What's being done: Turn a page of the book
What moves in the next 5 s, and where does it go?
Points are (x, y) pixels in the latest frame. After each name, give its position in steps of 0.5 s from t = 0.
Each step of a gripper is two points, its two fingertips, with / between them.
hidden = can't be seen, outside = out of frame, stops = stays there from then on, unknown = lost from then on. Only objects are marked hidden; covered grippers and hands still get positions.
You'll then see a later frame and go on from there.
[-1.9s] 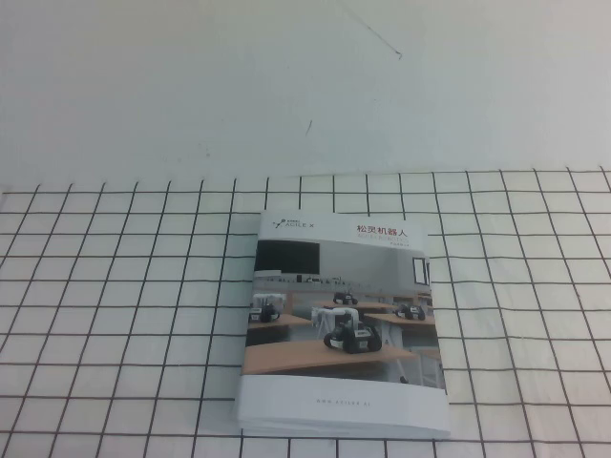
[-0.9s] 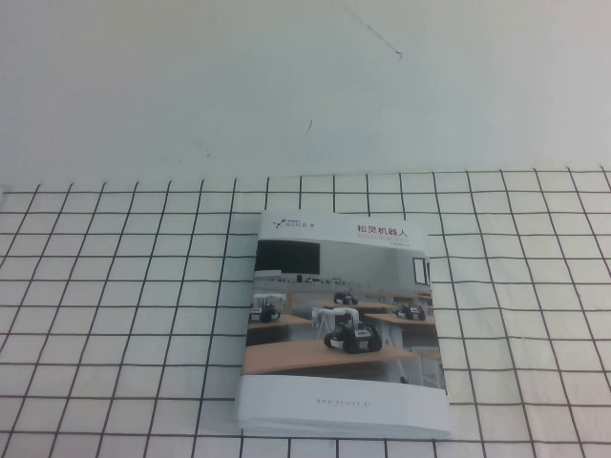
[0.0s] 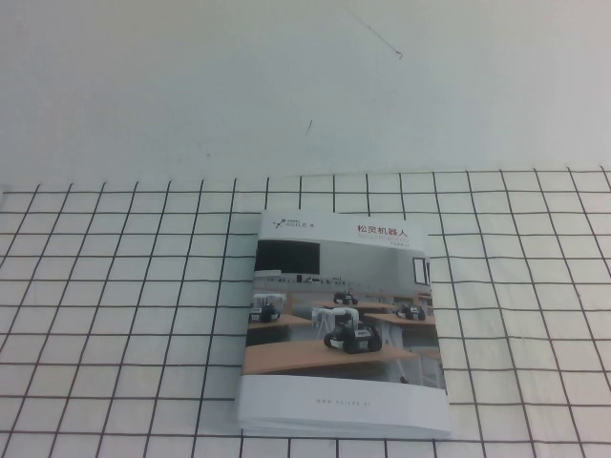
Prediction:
white robotics booklet: (344, 319) (344, 319) (344, 319) (343, 320) (342, 322) (341, 322) (340, 322) (333, 315) (319, 304) (314, 302) (314, 310)
robot's left gripper: outside outside (118, 324)/(118, 324) (261, 284)/(261, 284) (266, 320)/(266, 320) (265, 317)/(265, 317) (265, 316)/(265, 316) (264, 314)/(264, 314) (257, 309)/(257, 309) (256, 309)/(256, 309) (262, 307)/(262, 307)
robot's right gripper: outside outside outside (578, 343)/(578, 343) (468, 312)/(468, 311) (416, 329)/(446, 325) (401, 327)/(430, 328) (397, 313)/(425, 316) (375, 294)/(397, 302) (375, 271)/(397, 278) (377, 275)/(399, 279)

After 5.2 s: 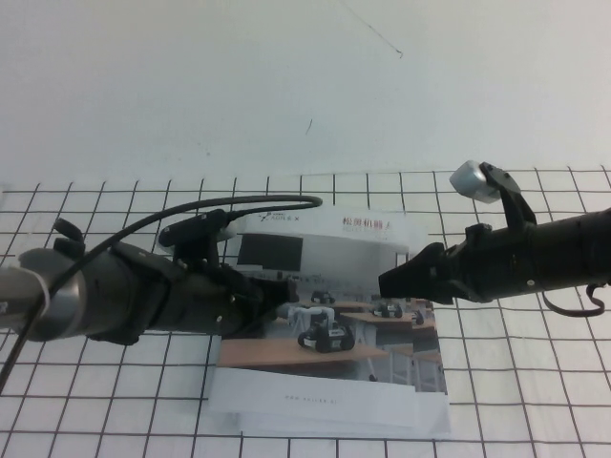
white robotics booklet: (313, 316) (319, 312) (319, 312) (343, 312) (343, 312) (343, 313) (343, 314) (345, 315) (345, 315) (344, 311) (339, 306)
robot's left gripper: (283, 309)/(283, 309) (248, 285)/(248, 285) (232, 296)/(232, 296) (260, 322)/(260, 322) (253, 288)/(253, 288) (276, 317)/(276, 317) (268, 318)/(268, 318) (275, 335)/(275, 335) stops
robot's right gripper: (383, 287)/(406, 287) (398, 303)/(425, 299) (404, 311)/(430, 305) (405, 314)/(432, 308) (437, 291)/(465, 289) (428, 314)/(455, 314) (419, 313)/(445, 313) (411, 318)/(437, 317) (410, 328)/(437, 327) (403, 329)/(428, 329) (385, 305)/(404, 310)

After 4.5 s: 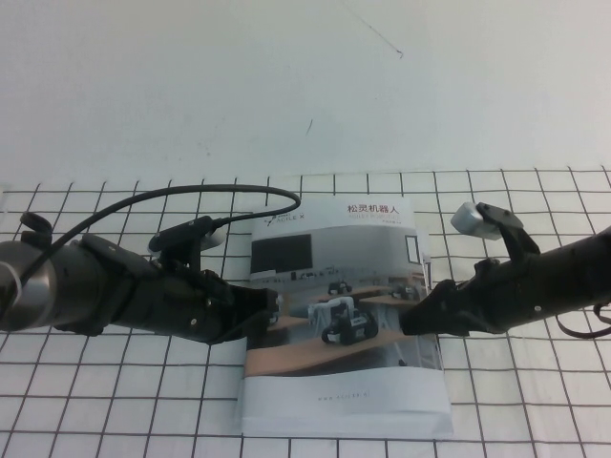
white robotics booklet: (344, 311) (339, 306) (336, 301) (335, 299) (335, 297) (333, 295) (331, 294) (330, 294) (324, 291) (314, 287) (303, 282)
robot's left gripper: (276, 335)/(276, 335) (276, 335)/(276, 335) (276, 335)/(276, 335) (277, 334)/(277, 334) (281, 321)/(281, 321) (255, 236)/(255, 236) (304, 345)/(304, 345) (398, 381)/(398, 381) (339, 347)/(339, 347) (294, 353)/(294, 353) (252, 335)/(252, 335)
robot's right gripper: (403, 329)/(428, 329) (385, 305)/(404, 310) (371, 282)/(384, 292) (366, 268)/(375, 279) (339, 263)/(350, 270) (318, 261)/(331, 267) (289, 230)/(303, 232) (288, 228)/(303, 231) (286, 232)/(298, 235) (297, 220)/(307, 214) (342, 284)/(347, 276)

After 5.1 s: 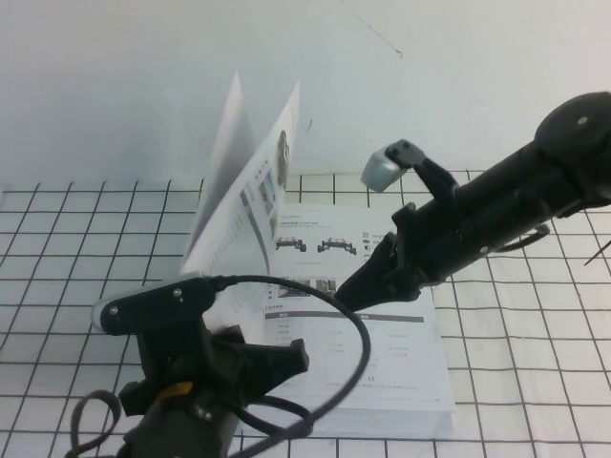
white robotics booklet: (301, 281) (266, 288) (252, 294) (253, 298) (254, 303) stops
robot's left gripper: (243, 336)/(243, 336) (223, 326)/(223, 326) (228, 378)/(228, 378) (235, 388)/(235, 388) (241, 305)/(241, 305) (261, 388)/(261, 389) outside outside outside outside outside
robot's right gripper: (342, 298)/(345, 295) (347, 353)/(347, 353) (358, 355)/(358, 355) (368, 361)/(368, 361) (376, 269)/(376, 269) (563, 252)/(563, 252) outside outside outside stops

